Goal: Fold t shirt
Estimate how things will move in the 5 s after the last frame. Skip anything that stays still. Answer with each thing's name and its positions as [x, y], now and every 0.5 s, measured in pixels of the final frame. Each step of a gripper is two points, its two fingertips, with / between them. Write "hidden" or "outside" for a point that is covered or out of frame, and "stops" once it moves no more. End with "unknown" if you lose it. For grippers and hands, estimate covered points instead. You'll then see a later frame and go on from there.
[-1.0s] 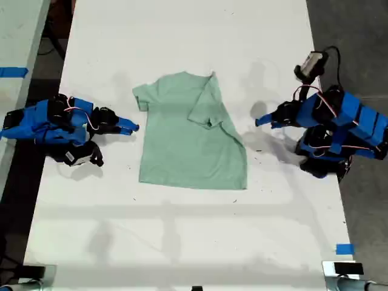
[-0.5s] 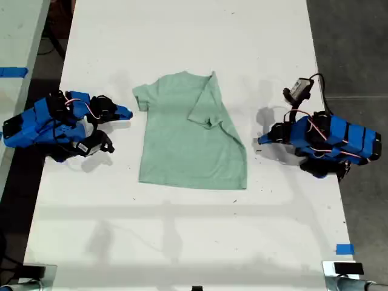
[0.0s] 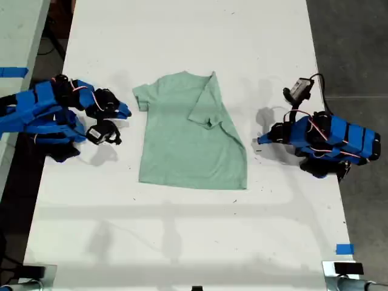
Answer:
left gripper: [131, 114]/[127, 118] [144, 95]/[139, 95] [148, 89]/[135, 92] [145, 97]/[137, 97] [146, 95]/[143, 96] [162, 100]/[159, 101] [181, 113]/[175, 115] [182, 96]/[164, 100] [132, 60]/[123, 71] [131, 92]/[127, 98] [129, 103]/[126, 108]

